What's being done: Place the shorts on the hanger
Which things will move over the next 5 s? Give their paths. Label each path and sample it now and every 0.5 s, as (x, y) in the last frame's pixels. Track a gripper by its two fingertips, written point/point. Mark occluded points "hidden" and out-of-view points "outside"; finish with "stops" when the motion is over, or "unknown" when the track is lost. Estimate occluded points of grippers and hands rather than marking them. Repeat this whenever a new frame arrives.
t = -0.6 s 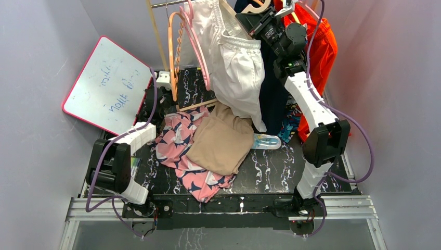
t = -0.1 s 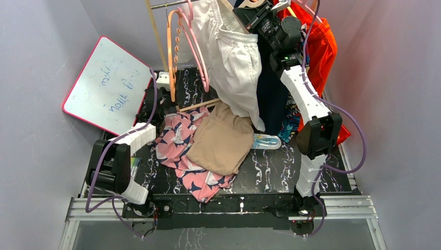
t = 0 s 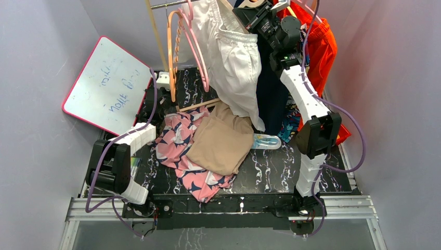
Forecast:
white shorts: (229, 57) (229, 59) (230, 62) (231, 64) (232, 66) (232, 67) (232, 67) (233, 66) (234, 64) (236, 62) (238, 61)
light wooden hanger: (236, 10) (237, 13) (238, 16) (238, 19) (238, 20) (238, 21) (238, 22) (240, 21) (242, 19) (246, 17) (250, 16)
robot's right gripper: (236, 9)/(236, 9) (233, 9)/(233, 9) (230, 15)/(233, 16) (233, 22)/(243, 23) (240, 30)/(255, 28) (236, 43)/(251, 42) (241, 53)/(259, 51) (245, 56)/(260, 54) (251, 53)/(253, 53) (262, 48)/(264, 48) (255, 46)/(275, 46)

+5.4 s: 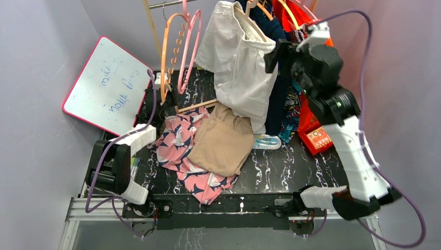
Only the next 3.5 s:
white shorts: (238, 62) (241, 59) (242, 60) (243, 61) (246, 66) (248, 69) stops
orange plastic hanger: (171, 52) (174, 43) (172, 43) (170, 43) (171, 42) (172, 43) stops
robot's left gripper: (172, 89)/(176, 90) (172, 84)/(176, 84) (172, 82)/(175, 82) (172, 82)/(175, 82) (172, 80)/(175, 80) (172, 80)/(175, 79) (158, 92)/(178, 89) (148, 123)/(166, 112)
robot's right gripper: (266, 55)/(289, 56) (262, 103)/(279, 102) (258, 116)/(272, 117) (261, 116)/(262, 116) (274, 100)/(274, 100) (263, 119)/(279, 122) (268, 116)/(285, 116) (266, 114)/(284, 116)

